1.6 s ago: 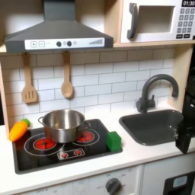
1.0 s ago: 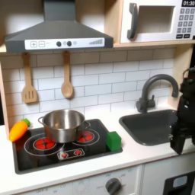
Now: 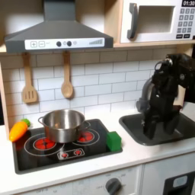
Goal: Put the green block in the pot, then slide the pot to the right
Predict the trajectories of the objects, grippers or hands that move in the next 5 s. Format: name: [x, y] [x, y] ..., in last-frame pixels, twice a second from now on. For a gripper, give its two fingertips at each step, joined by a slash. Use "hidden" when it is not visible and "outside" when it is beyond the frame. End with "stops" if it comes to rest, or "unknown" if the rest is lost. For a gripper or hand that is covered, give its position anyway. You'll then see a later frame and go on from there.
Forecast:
gripper: [148, 136]/[164, 131] [136, 130]/[151, 126] [126, 125]/[141, 121] [117, 123]/[132, 119] [110, 126]/[124, 123] [105, 129]/[119, 126] [106, 134]/[119, 130] [104, 137]/[118, 133] [105, 140]/[119, 136] [106, 144]/[120, 141] [104, 148]/[118, 144]

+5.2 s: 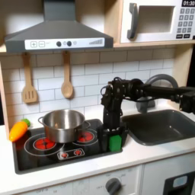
green block: [114, 141] [114, 141] [115, 142] [115, 136] [114, 126] [107, 117] [97, 111] [88, 107] [79, 105] [73, 106] [69, 107]
gripper: [103, 148]/[117, 145] [105, 148]/[117, 146] [109, 149]/[116, 147] [109, 142]/[117, 140] [106, 132]/[114, 131] [100, 122]/[108, 121] [90, 116]/[98, 115] [79, 111]/[87, 110] [72, 111]/[80, 109] [65, 110]/[72, 109] [61, 111]/[69, 110]

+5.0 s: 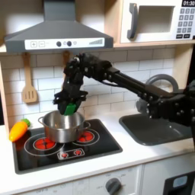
green block: [69, 107] [66, 112] [59, 127] [59, 127] [60, 128] [63, 128] [67, 128] [75, 128] [79, 129] [84, 129] [88, 129]
steel pot: [64, 126] [64, 126] [64, 126] [64, 126] [66, 126] [68, 126] [73, 127] [81, 128] [85, 128] [90, 128] [94, 129]
gripper: [61, 111]/[69, 110] [59, 114]/[70, 112] [57, 116]/[72, 113] [59, 119]/[73, 117] [61, 123]/[76, 121] [65, 127]/[79, 124] [71, 126]/[86, 123] [79, 125]/[93, 122] [84, 126]/[98, 123] [88, 126]/[102, 124] [92, 127]/[107, 125]

